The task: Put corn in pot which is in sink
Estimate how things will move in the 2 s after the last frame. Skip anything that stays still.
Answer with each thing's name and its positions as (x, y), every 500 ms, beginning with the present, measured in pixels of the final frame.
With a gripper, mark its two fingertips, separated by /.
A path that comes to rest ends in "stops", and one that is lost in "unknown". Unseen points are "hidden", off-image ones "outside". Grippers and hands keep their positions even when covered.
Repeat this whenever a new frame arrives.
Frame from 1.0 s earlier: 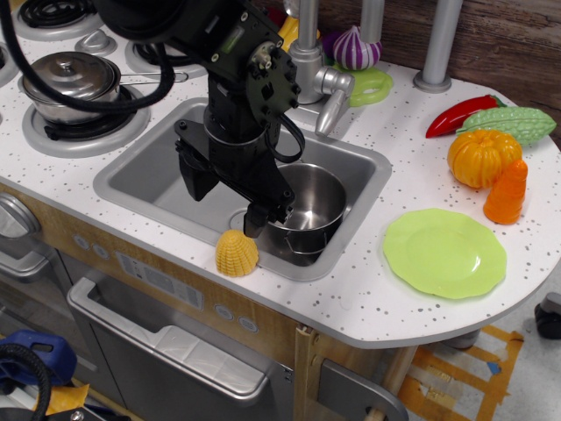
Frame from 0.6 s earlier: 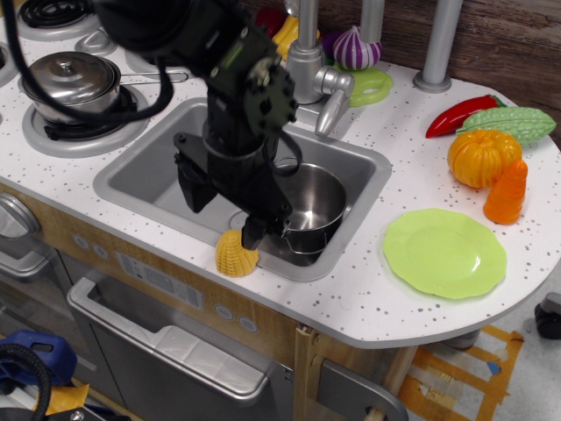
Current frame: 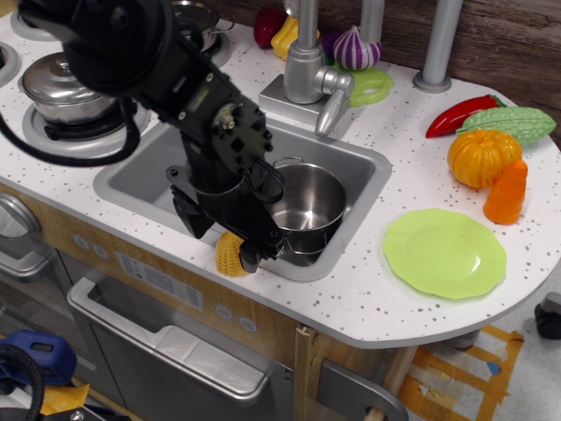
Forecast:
yellow toy corn: (237, 253) (236, 252) (235, 251) (259, 211) (295, 184)
black robot gripper: (197, 237)/(249, 270) (207, 244)/(251, 271) (220, 246)/(252, 266) (245, 207)/(277, 227) (280, 180)/(310, 199)

